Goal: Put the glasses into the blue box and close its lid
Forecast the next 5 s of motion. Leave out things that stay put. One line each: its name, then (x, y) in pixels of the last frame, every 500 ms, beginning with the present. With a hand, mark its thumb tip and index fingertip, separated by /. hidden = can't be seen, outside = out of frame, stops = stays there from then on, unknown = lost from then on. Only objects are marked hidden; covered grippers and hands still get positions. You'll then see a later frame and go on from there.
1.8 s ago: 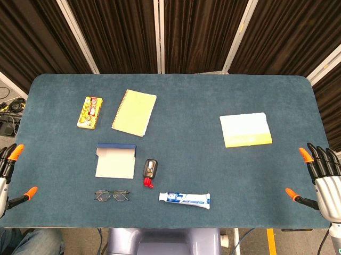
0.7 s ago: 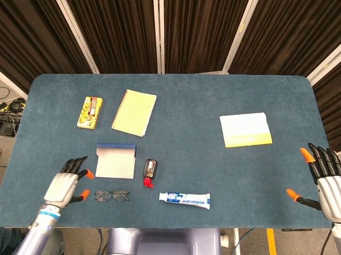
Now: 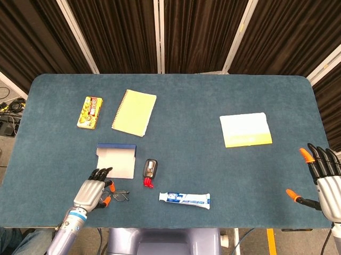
dark-framed glasses: (112, 196) (112, 196) (112, 196) (110, 190) (110, 179) (110, 161) (112, 157) (114, 158) stops
left robot hand: (110, 198)/(113, 191) (111, 196)/(114, 192) (111, 195)/(113, 193) (110, 188)/(112, 186) (110, 177)/(111, 175) (110, 160)/(111, 159) (112, 157)/(114, 155) (114, 161)/(115, 143) (115, 165)/(118, 131) (115, 167)/(122, 133) (116, 163)/(124, 130)

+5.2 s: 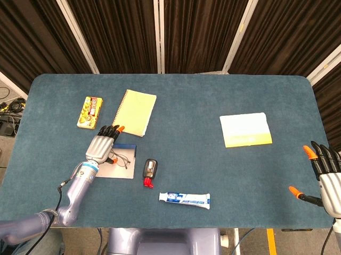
left robot hand: (117, 160)/(124, 127) (118, 155)/(125, 122) (115, 157)/(121, 124) (116, 154)/(121, 122) (116, 151)/(120, 118) (107, 161)/(113, 126) (106, 178)/(113, 161) (112, 181)/(118, 168) (115, 180)/(120, 167) stops

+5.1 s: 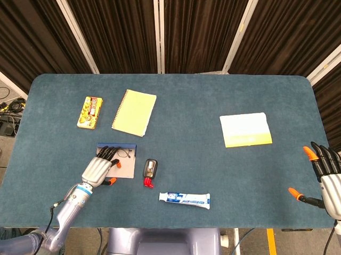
dark-framed glasses: (115, 152) (116, 147) (116, 145) (116, 145) (114, 154) (108, 167) hidden hidden hidden hidden hidden
blue glasses box: (116, 160) (116, 154) (117, 152) (117, 151) (114, 157) (108, 168) (107, 174) stops
left robot hand: (116, 178)/(120, 167) (113, 171)/(118, 165) (113, 166)/(118, 160) (113, 164)/(118, 157) (106, 168)/(110, 164) (97, 177)/(100, 175) (98, 179)/(103, 169) (105, 174)/(114, 151) (102, 184)/(116, 152) (103, 185)/(116, 158) (105, 184)/(114, 168)

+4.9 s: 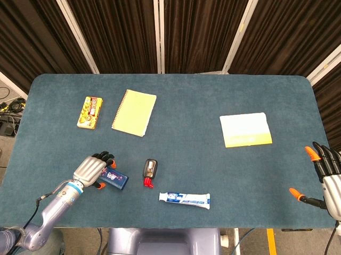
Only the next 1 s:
left robot hand: (104, 184)/(115, 167) (105, 183)/(113, 169) (92, 175)/(101, 139)

